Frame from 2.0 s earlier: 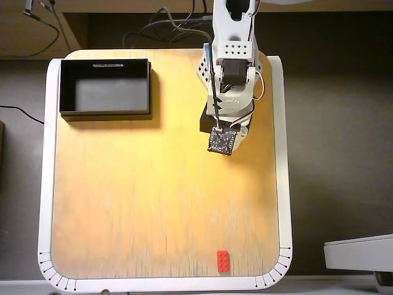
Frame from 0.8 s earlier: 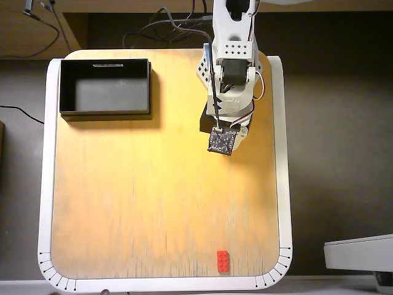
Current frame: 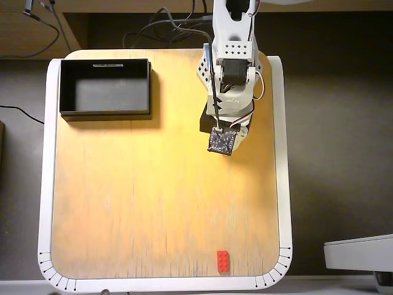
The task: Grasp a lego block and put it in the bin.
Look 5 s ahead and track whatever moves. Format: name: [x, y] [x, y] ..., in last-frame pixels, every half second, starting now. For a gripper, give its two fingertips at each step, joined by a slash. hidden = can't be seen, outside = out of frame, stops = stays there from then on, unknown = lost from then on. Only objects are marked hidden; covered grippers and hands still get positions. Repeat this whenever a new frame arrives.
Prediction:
gripper: [242, 207]/[241, 207] [242, 207]/[241, 207] [242, 207]/[241, 207] [244, 207]/[244, 207] [242, 207]/[242, 207] [249, 221]/[248, 221] [261, 269]/[261, 268] outside outside outside outside

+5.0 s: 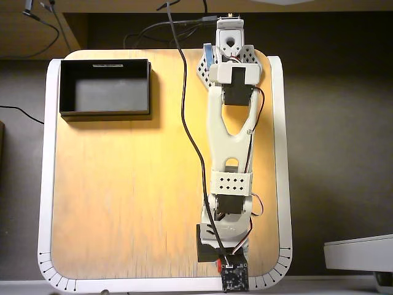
red lego brick: [223, 261] hidden hidden hidden hidden hidden hidden hidden hidden [110, 107] [92, 65]
gripper: outside outside outside outside outside outside outside outside [151, 286]/[151, 284] [13, 129]/[15, 129] outside

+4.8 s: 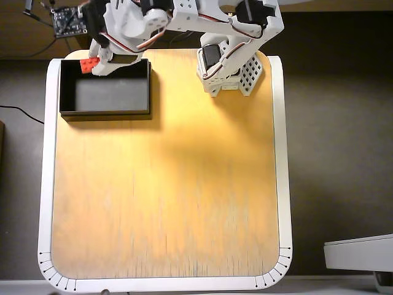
red lego brick: [91, 65] [93, 66] [96, 73] [99, 81] [103, 87] [105, 91] stops
gripper: outside outside/[1, 70] [10, 83]/[14, 84] [20, 96]/[24, 97] [22, 97]/[29, 99] [20, 86]/[38, 94] [28, 73]/[53, 93] [94, 148]/[94, 157] [212, 185]/[208, 190] [270, 173]/[270, 174] [281, 182]/[281, 182]

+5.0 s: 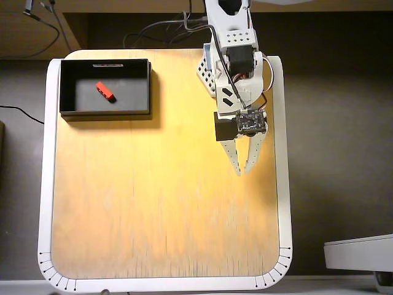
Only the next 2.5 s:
gripper: [281, 182]/[281, 182] [276, 202]/[276, 202] [272, 204]/[272, 204] stops

